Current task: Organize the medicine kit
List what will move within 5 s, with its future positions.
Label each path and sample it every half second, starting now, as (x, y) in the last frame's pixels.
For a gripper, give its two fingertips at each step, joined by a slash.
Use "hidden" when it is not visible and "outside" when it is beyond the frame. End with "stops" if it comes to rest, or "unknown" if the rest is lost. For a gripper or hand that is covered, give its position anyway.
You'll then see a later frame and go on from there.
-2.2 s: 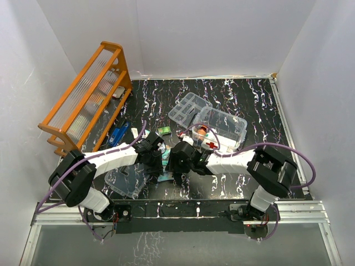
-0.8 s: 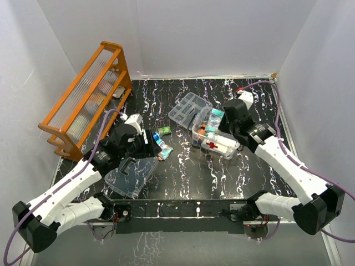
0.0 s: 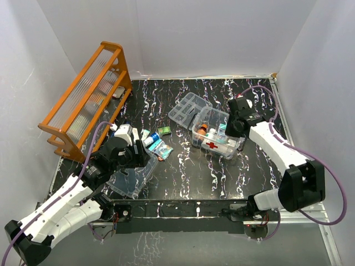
teal-edged clear packet: (222, 133) (225, 139) (227, 142) (228, 142) (228, 143) (229, 144) hidden hidden hidden hidden hidden
teal packet of plasters: (161, 149) (161, 149) (161, 149) (161, 149) (161, 149) (161, 149) (160, 149) (160, 150) (160, 150) (160, 148) (161, 141)
robot's left gripper: (136, 157)/(149, 156) (137, 158)/(150, 158) (137, 158)/(151, 158) (137, 158)/(151, 158) (137, 159)/(151, 159) (140, 158)/(154, 157) (139, 154)/(152, 150) (133, 149)/(147, 144) (131, 150)/(145, 145) (130, 150)/(145, 144) (135, 153)/(149, 147)
robot's right gripper: (229, 134)/(230, 134) (228, 142)/(229, 142) (227, 140)/(234, 142) (224, 143)/(228, 144) (223, 146)/(228, 147) (217, 128)/(225, 130) (177, 135)/(187, 133) (165, 145)/(177, 141) (165, 148)/(174, 145) (167, 148)/(170, 147) (172, 147)/(174, 146)

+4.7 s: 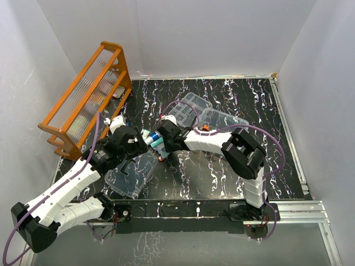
teal packet of plasters: (160, 147) (162, 136) (170, 143) (171, 142) (173, 139) (194, 126) (219, 126) (225, 133) (222, 137) (220, 139) (220, 140)
robot's left gripper: (131, 151)/(146, 145) (140, 151)/(155, 145) (157, 141)/(167, 138) (171, 145)/(173, 145) (171, 143)/(172, 143) (187, 131)/(189, 130) (222, 125)/(224, 125) (229, 138)/(231, 138) (227, 141)/(232, 141) (221, 139)/(228, 140) (212, 135)/(220, 135)
robot's right gripper: (169, 148)/(170, 148) (170, 139)/(172, 138) (176, 144)/(178, 143) (176, 142)/(178, 140) (182, 135)/(194, 130) (226, 118)/(241, 122) (244, 117)/(258, 126) (248, 119)/(262, 127) (246, 121)/(260, 129) (247, 121)/(260, 129) (240, 123)/(253, 130)

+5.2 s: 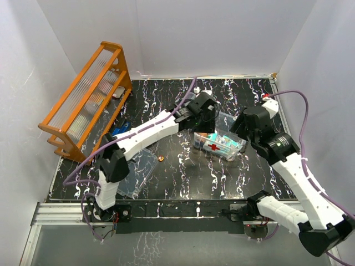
blue and white bottle: hidden hidden hidden hidden hidden (151, 139) (151, 139) (151, 139) (150, 140) (153, 139) (168, 117)
robot's left gripper: (204, 130)/(213, 130) (169, 143)/(180, 143) (156, 148)/(168, 146) (153, 147)/(166, 145) (152, 148)/(166, 145) (140, 143)/(153, 140) (122, 143)/(137, 138) (106, 148)/(123, 144) (107, 153)/(123, 150) (109, 154)/(126, 151) (110, 154)/(128, 151)
robot's right gripper: (234, 124)/(245, 130) (221, 132)/(232, 134) (219, 138)/(227, 140) (221, 143)/(228, 144) (221, 145)/(229, 146) (214, 125)/(224, 128) (176, 127)/(189, 129) (155, 134)/(166, 139) (152, 136)/(161, 141) (154, 136)/(158, 138) (164, 111)/(169, 111)

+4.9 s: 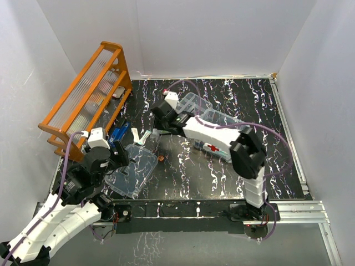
blue and white bottle: (157, 128) (195, 88) (224, 112) (223, 120) (220, 126) (219, 128) (219, 128) (219, 127) hidden hidden hidden
robot's right gripper: (157, 123)/(162, 123) (194, 93)/(199, 92) (218, 106)/(222, 102) (221, 122)/(224, 118) (217, 121)/(220, 117) (213, 122)/(220, 114) (213, 116)/(222, 110) (206, 103)/(218, 100) (169, 119)/(181, 114) (162, 129)/(174, 127) (168, 130)/(180, 128)

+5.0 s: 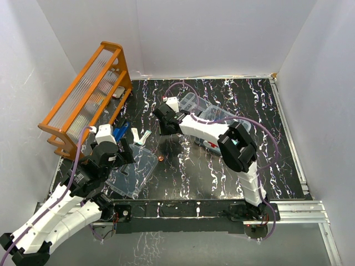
clear divided tray: (190, 111) (190, 111) (190, 112) (186, 120) (185, 130) (189, 137) stops
clear first-aid box with red cross: (222, 134) (222, 134) (222, 134) (222, 134) (227, 134) (234, 135) stops
robot's right gripper: (168, 130)/(180, 128) (177, 119)/(189, 118) (173, 125)/(181, 124) (180, 139)/(185, 138) (187, 148)/(193, 146) (189, 158)/(199, 153) (171, 137)/(182, 134) (158, 134)/(169, 131) (156, 134)/(166, 133) (160, 135)/(166, 134) (162, 129)/(169, 128)

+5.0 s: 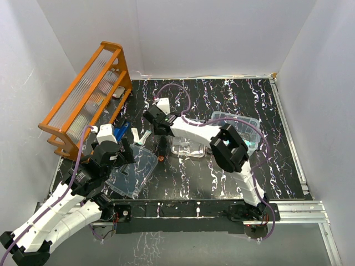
teal-edged clear packet: (243, 142) hidden hidden hidden hidden hidden hidden hidden (252, 141) stops
blue and white bottle: hidden hidden hidden (225, 130) (225, 130) hidden hidden hidden (236, 130) stops
clear first-aid box with red cross: (234, 135) (234, 135) (234, 135) (234, 135) (234, 135) (241, 134) (245, 134) stops
robot's right gripper: (161, 130)/(168, 129) (189, 132)/(196, 133) (193, 139)/(200, 139) (193, 143)/(201, 143) (192, 141)/(201, 142) (203, 131)/(212, 133) (200, 135)/(211, 136) (171, 142)/(182, 142) (150, 139)/(158, 141) (145, 132)/(151, 133) (148, 134)/(152, 133)

